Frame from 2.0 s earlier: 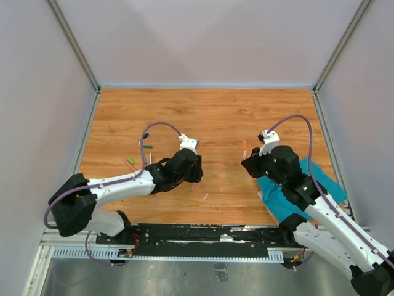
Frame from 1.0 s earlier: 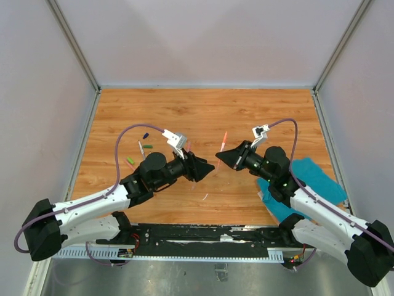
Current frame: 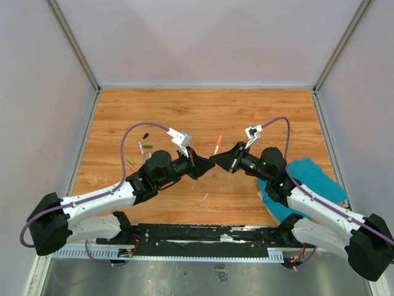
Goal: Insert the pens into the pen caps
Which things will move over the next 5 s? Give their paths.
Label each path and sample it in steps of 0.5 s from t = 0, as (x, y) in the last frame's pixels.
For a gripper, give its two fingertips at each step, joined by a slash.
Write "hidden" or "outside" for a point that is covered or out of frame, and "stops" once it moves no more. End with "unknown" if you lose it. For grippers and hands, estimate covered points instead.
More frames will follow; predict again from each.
orange highlighter pen: (215, 154) (216, 154) (216, 154) (215, 158) (211, 160) (205, 157) (187, 157) (176, 158) (162, 156) (157, 159) (155, 160)
robot's left gripper: (214, 163)/(214, 164) (215, 163)/(215, 163) (213, 162)/(216, 164) (212, 160)/(216, 163) (215, 162)/(216, 162) (207, 159)/(207, 159) (188, 158)/(188, 158) (177, 158)/(177, 159) (163, 155)/(164, 155) (158, 161)/(158, 161) (157, 160)/(157, 160)
robot's right gripper: (210, 157)/(211, 157) (213, 152)/(216, 151) (214, 149)/(215, 149) (213, 155)/(214, 155) (211, 157)/(212, 157) (215, 159)/(218, 157) (220, 166)/(226, 162) (219, 170)/(225, 157) (204, 189)/(202, 174) (201, 193)/(195, 181) (200, 192)/(193, 183)

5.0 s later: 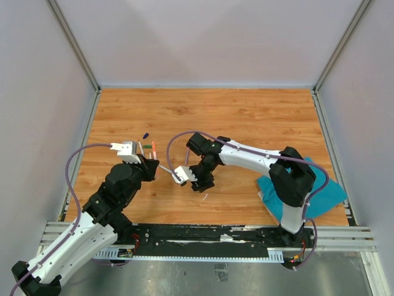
robot's right gripper: (199, 192)/(193, 183) (195, 191)/(189, 184) (194, 190)/(189, 185) (195, 189)/(190, 184) (196, 189)/(193, 186) (195, 188)/(195, 187) (200, 183)/(199, 182) (215, 174)/(215, 173) (231, 174)/(232, 173) (234, 183)/(236, 183) (235, 186)/(236, 185)

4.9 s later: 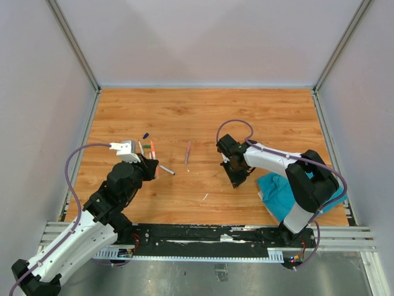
orange highlighter pen: (155, 159) (155, 159) (159, 159) (163, 159) (186, 167) (200, 167) (208, 169) (210, 169) stops
translucent pen cap: hidden hidden hidden hidden hidden hidden (227, 147) (220, 144) (220, 141) (219, 141) (221, 145)
robot's left gripper: (156, 160)/(156, 160) (156, 160)/(156, 160) (156, 160)/(156, 160) (160, 159)/(161, 159) (186, 168)/(187, 168) (202, 167)/(202, 168) (209, 171)/(210, 171) (211, 172)/(211, 172) stops
robot's right gripper: (235, 186)/(236, 185) (234, 186)/(237, 185) (235, 186)/(236, 186) (239, 173)/(240, 172) (237, 161)/(238, 160) (227, 155)/(228, 155) (225, 147)/(226, 147) (219, 144)/(219, 144) (219, 140)/(219, 140) (217, 141)/(218, 141) (220, 146)/(220, 145)

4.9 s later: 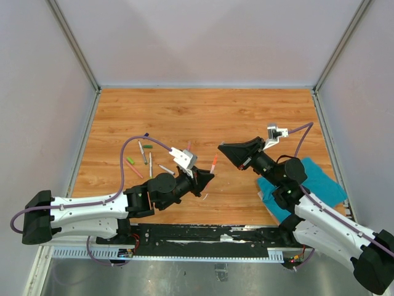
translucent pen cap: (222, 144) (220, 147) (220, 146) (220, 146) (220, 148) (219, 152) (218, 156) (214, 153) (211, 149) stops
robot's right gripper: (220, 145)/(220, 144) (219, 147)/(220, 147) (219, 147)/(220, 147) (219, 146)/(219, 146) (218, 148)/(218, 148) (216, 152)/(217, 152) (215, 160)/(215, 160) (214, 173)/(219, 168) (224, 163)/(235, 155) (215, 151)/(224, 145) (209, 150)/(212, 147)

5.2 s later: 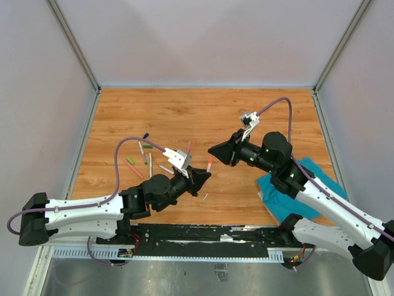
orange highlighter pen: (208, 170) (208, 172) (207, 179) (203, 186) (204, 182) (205, 181) (200, 170) (197, 160) (195, 159) stops
translucent pen cap: (212, 152) (212, 155) (209, 163) hidden (208, 165) (208, 165) (203, 155) hidden hidden hidden hidden
robot's left gripper: (210, 172)/(210, 172) (210, 173)/(210, 173) (208, 179)/(208, 179) (205, 185)/(205, 185) (205, 184)/(205, 184) (207, 182)/(208, 182) (199, 174)/(199, 174) (201, 160)/(201, 160) (197, 159)/(197, 159) stops
robot's right gripper: (209, 150)/(210, 148) (210, 152)/(211, 151) (207, 161)/(208, 161) (206, 170)/(207, 169) (206, 167)/(207, 166) (208, 163)/(218, 154) (230, 162)/(245, 153) (240, 165)/(258, 160) (240, 170)/(262, 167) stops

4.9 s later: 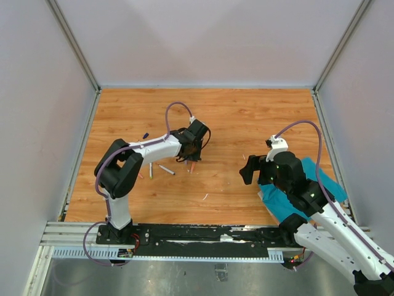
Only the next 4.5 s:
robot's left gripper: (195, 159)/(195, 159) (195, 159)/(196, 160) (194, 158)/(196, 158) (194, 156)/(197, 156) (190, 138)/(194, 138) (173, 146)/(180, 146) (161, 150)/(169, 149) (143, 153)/(154, 149) (129, 160)/(141, 153) (127, 169)/(137, 162)

